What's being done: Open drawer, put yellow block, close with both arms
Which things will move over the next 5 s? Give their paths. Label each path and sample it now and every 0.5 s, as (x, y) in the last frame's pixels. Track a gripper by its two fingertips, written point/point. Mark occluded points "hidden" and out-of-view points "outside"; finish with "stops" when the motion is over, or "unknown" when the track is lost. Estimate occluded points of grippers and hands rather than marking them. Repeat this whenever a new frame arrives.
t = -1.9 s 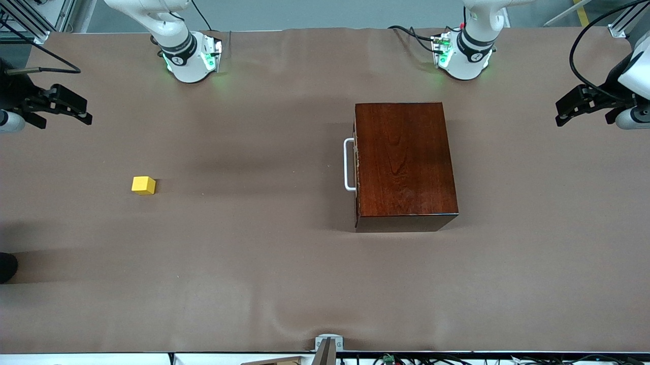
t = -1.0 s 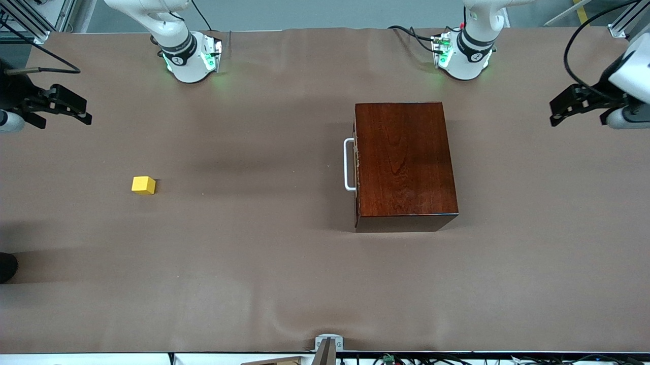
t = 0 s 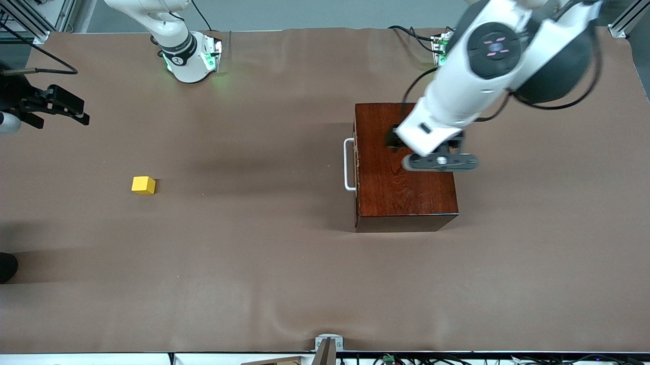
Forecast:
wooden drawer with white handle: (398, 165) (398, 165) (398, 165) (398, 165) (398, 165) (397, 165) (391, 165) (380, 165) (363, 166) (354, 166) (352, 166)
robot's left gripper: (395, 149)/(433, 150) (333, 159)/(367, 158) (304, 162)/(335, 159) (310, 163)/(339, 160) (322, 166)/(349, 163) (322, 171)/(348, 165) (316, 175)/(343, 167) (302, 174)/(329, 166) (285, 174)/(312, 166) (274, 173)/(302, 166) (272, 173)/(300, 165)
robot's right gripper: (45, 124)/(87, 121) (45, 125)/(87, 122) (45, 125)/(87, 122) (45, 125)/(87, 122) (46, 126)/(88, 123) (47, 126)/(88, 123) (47, 126)/(89, 123) (47, 126)/(89, 123) (46, 127)/(88, 124) (52, 133)/(93, 130) (53, 140)/(92, 139)

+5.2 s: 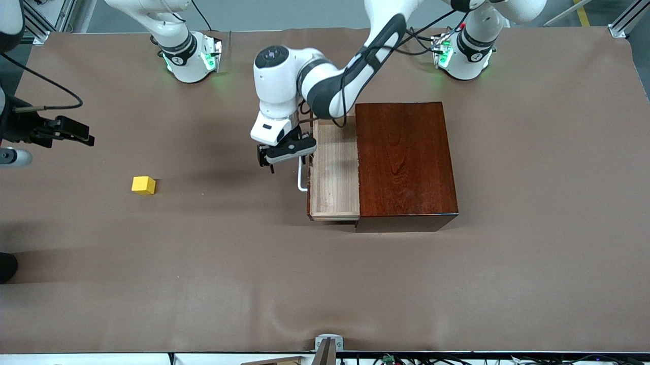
robot's left gripper: (273, 171)/(302, 162) (315, 159)/(347, 145) (377, 157)/(411, 138) (453, 145)/(495, 130) (496, 142)/(541, 133) (519, 144)/(566, 145) (519, 136)/(567, 140) (526, 130)/(572, 134) (532, 115)/(578, 119) (535, 116)/(581, 119) (549, 116)/(595, 116)
robot's right gripper: (53, 144)/(92, 142) (57, 162)/(94, 162) (72, 175)/(106, 176) (80, 179)/(112, 181) (94, 186)/(123, 189) (105, 190)/(132, 190) (113, 191)/(139, 191) (119, 189)/(145, 189) (123, 188)/(148, 188) (130, 187)/(147, 187) (132, 188)/(146, 188)

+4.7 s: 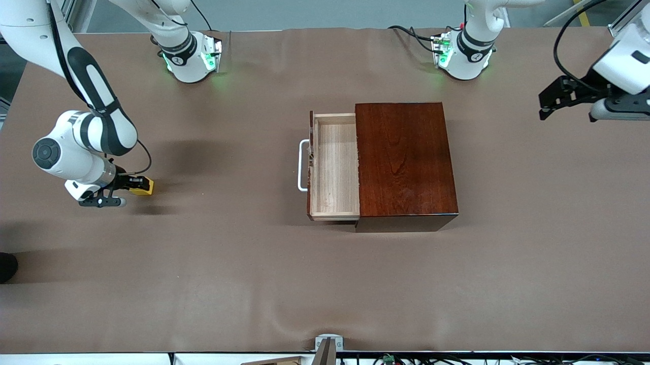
yellow block: (142, 187) (145, 186) (150, 183) (172, 177) (204, 171) (235, 162) (268, 151) (301, 145) (322, 146) (330, 148) (333, 154)
robot's left gripper: (543, 117)/(589, 118) (549, 110)/(596, 111) (549, 108)/(595, 108) (546, 110)/(592, 111) (545, 112)/(591, 112) (543, 115)/(588, 116) (541, 118)/(585, 118) (539, 121)/(583, 121) (538, 121)/(582, 122) (537, 126)/(581, 127) (521, 132)/(563, 135)
robot's right gripper: (131, 188)/(146, 188) (134, 188)/(149, 187) (142, 183)/(158, 184) (156, 176)/(172, 180) (194, 169)/(209, 176) (224, 158)/(238, 169) (260, 142)/(271, 155) (295, 138)/(302, 153) (317, 139)/(322, 155) (324, 141)/(327, 157) (329, 147)/(331, 163)

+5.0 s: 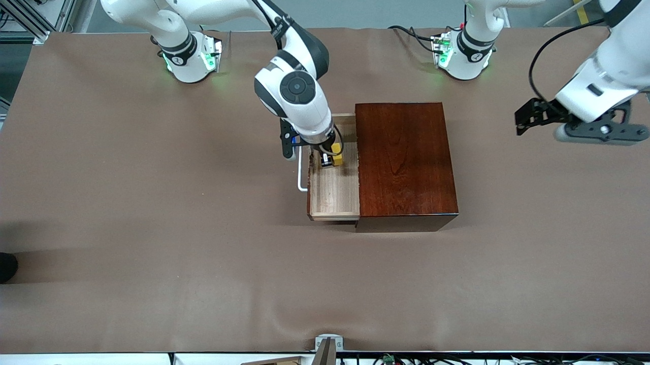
yellow block: (333, 154) (332, 156) (331, 157) (331, 157) (331, 157) (331, 157) (331, 157) (331, 157) (340, 157) (350, 157) (360, 156)
wooden drawer with white handle: (352, 166) (352, 166) (352, 166) (352, 166) (352, 166) (352, 166) (352, 166) (352, 166) (362, 166) (372, 166) (383, 166)
robot's left gripper: (520, 132)/(562, 135) (494, 138)/(536, 144) (424, 121)/(464, 122) (372, 112)/(408, 107) (334, 119)/(366, 109) (289, 144)/(316, 130) (265, 161)/(288, 146) (268, 176)/(288, 160) (277, 178)/(294, 160) (289, 182)/(305, 162) (311, 184)/(325, 161)
robot's right gripper: (329, 147)/(331, 163) (328, 149)/(330, 166) (326, 142)/(329, 170) (313, 149)/(315, 180) (283, 158)/(288, 190) (242, 165)/(253, 198) (202, 170)/(218, 201) (162, 165)/(185, 192) (122, 151)/(154, 169) (85, 138)/(122, 146) (69, 136)/(111, 132)

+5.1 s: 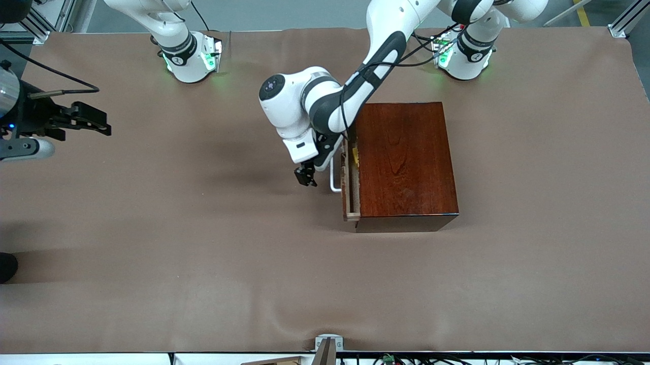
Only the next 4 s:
wooden drawer with white handle: (385, 166) (390, 166) (395, 166) stops
robot's left gripper: (315, 184)/(329, 162) (330, 188)/(342, 163) (319, 187)/(332, 163) (290, 168)/(311, 148) (327, 163)/(350, 139) (399, 147)/(425, 121) (480, 133)/(514, 116) (530, 133)/(571, 125) (541, 133)/(586, 131)
robot's right gripper: (66, 136)/(108, 131) (65, 136)/(106, 129) (61, 130)/(102, 120) stops

